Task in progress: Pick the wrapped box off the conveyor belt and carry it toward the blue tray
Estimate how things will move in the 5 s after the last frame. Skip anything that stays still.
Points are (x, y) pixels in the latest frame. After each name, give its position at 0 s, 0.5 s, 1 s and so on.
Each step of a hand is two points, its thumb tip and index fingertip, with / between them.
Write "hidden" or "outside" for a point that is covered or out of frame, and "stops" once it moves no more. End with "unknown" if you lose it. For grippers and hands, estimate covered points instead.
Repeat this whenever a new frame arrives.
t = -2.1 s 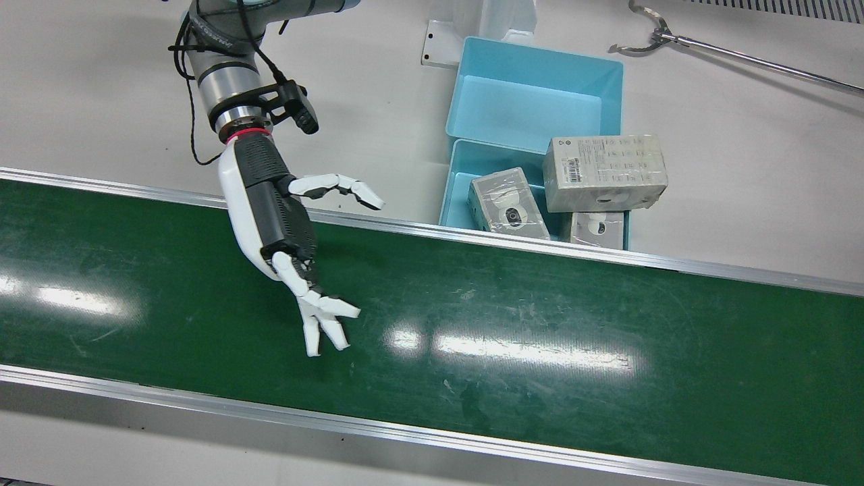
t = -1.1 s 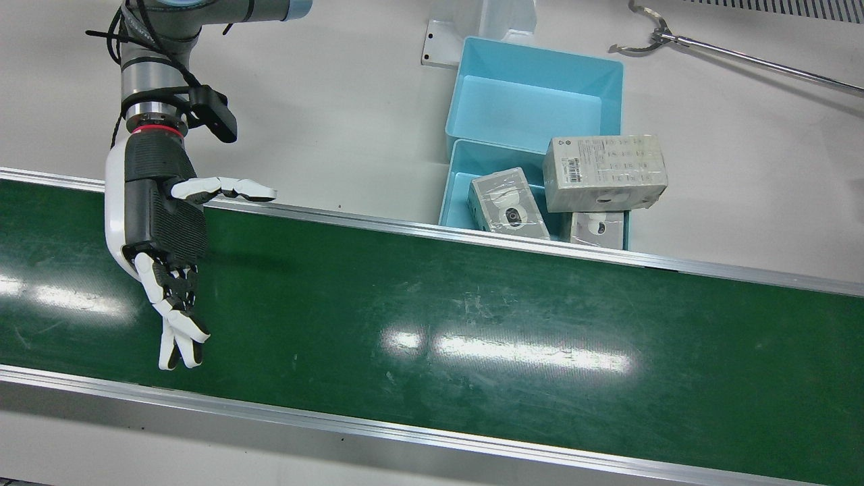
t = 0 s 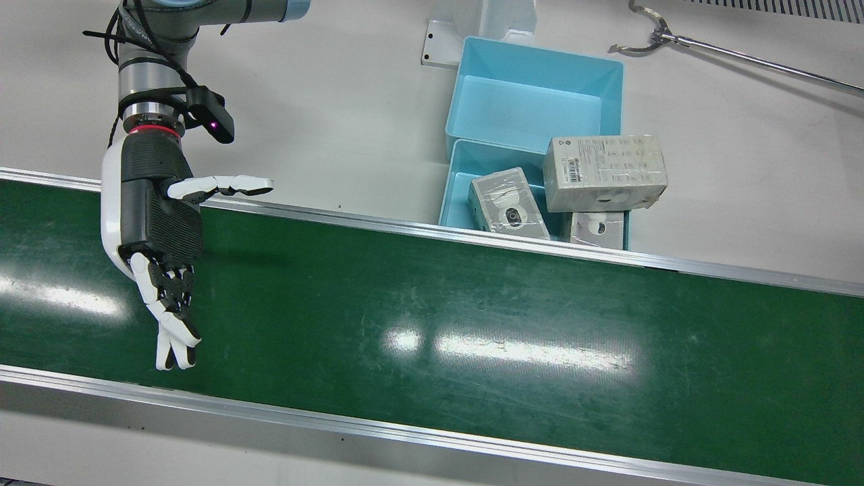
plastic-wrapped white box: hidden hidden hidden hidden (861, 359) (850, 354) (838, 349) (825, 344) (802, 338) (772, 334) (739, 329)
five-fingered robot hand: (273, 185)/(200, 342) (278, 186)/(214, 338) (280, 187)/(217, 339) (280, 189)/(217, 340) (281, 190)/(217, 341) (285, 187)/(224, 339) (290, 183)/(231, 336) (294, 180)/(238, 333) (294, 180)/(240, 332) stops

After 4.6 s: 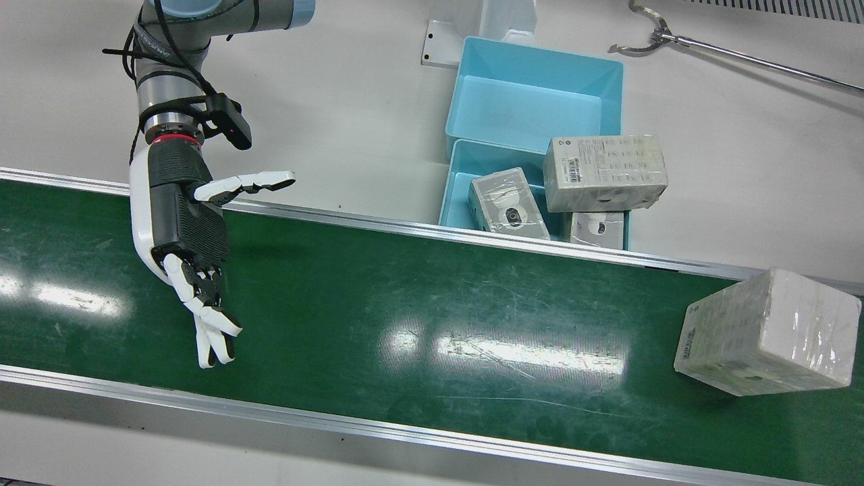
plastic-wrapped white box: (768, 333) (734, 329) (701, 324) (667, 319) (633, 314) (599, 309) (566, 304) (532, 299) (498, 294) (463, 289) (428, 284)
five-fingered robot hand: (296, 177)/(242, 331) (298, 180)/(246, 331) (301, 184)/(251, 331) (304, 188)/(255, 331) (308, 188)/(262, 331) (313, 189)/(268, 331) (318, 189)/(275, 331) (321, 190)/(279, 330) stops

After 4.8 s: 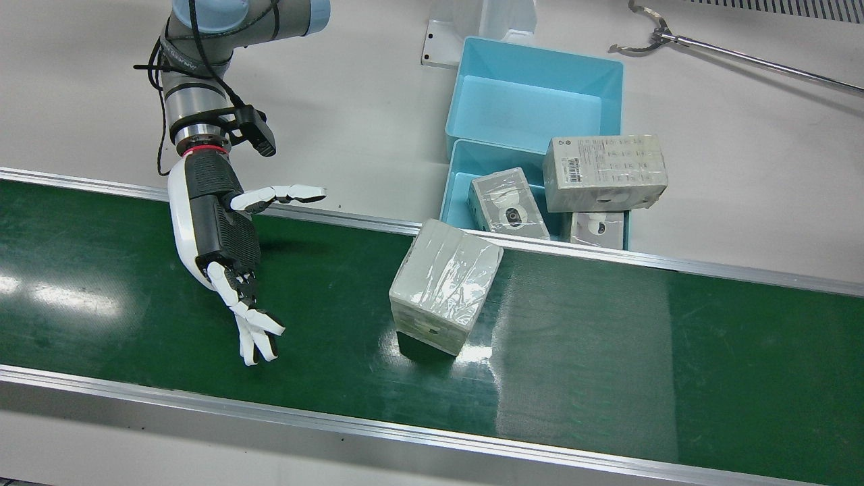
plastic-wrapped white box: (444, 286) (410, 281) (375, 276) (340, 272) (320, 261) (301, 250) (315, 227) (399, 177) (469, 143) (506, 148) (540, 153)
five-fingered robot hand: (325, 193)/(283, 331) (327, 196)/(285, 330) (328, 198)/(286, 330) (329, 201)/(287, 329) (319, 195)/(294, 318) (307, 189)/(302, 305) (325, 170)/(329, 285) (403, 124)/(397, 248) (467, 90)/(460, 217) (498, 83)/(509, 200) (528, 77)/(555, 185)

